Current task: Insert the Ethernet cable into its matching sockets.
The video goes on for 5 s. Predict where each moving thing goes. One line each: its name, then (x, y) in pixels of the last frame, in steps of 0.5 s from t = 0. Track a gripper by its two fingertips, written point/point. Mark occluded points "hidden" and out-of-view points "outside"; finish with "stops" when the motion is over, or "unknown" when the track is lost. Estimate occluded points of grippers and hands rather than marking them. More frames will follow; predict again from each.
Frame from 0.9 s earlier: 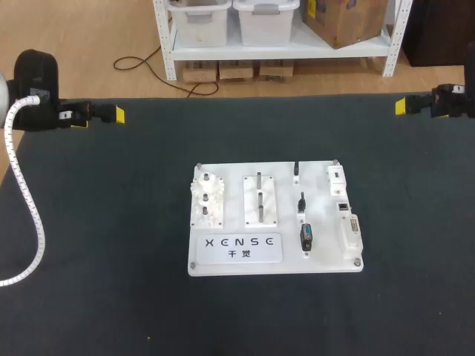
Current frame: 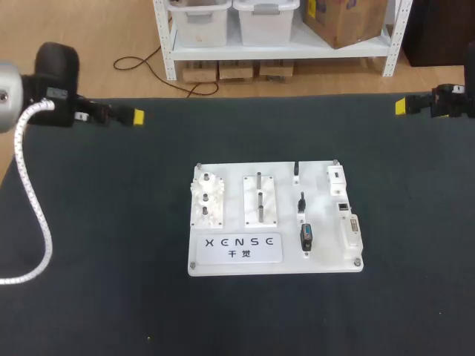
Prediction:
robot's left gripper: (104, 112)/(138, 118) (156, 132)/(178, 159) (199, 153)/(201, 193) (213, 168)/(214, 207) (221, 173)/(224, 212) stops
robot's right gripper: (398, 110)/(432, 113) (398, 110)/(432, 113) (398, 110)/(432, 113) (398, 110)/(432, 113) (398, 110)/(432, 113) (383, 116)/(417, 115) (323, 132)/(363, 132) (292, 179)/(337, 176) (287, 200)/(334, 196) (286, 207)/(327, 203) (299, 205)/(307, 204)

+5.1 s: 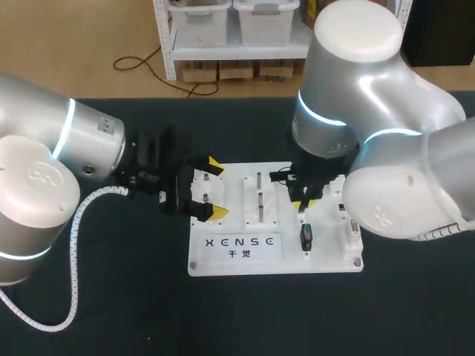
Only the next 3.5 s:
black Ethernet plug: (304, 202) (314, 182) (340, 187) (349, 192) stops
robot's right gripper: (300, 205)/(306, 204) (309, 185)/(316, 185) (335, 189)/(342, 189) (344, 194)/(351, 193) (346, 198)/(352, 198) stops

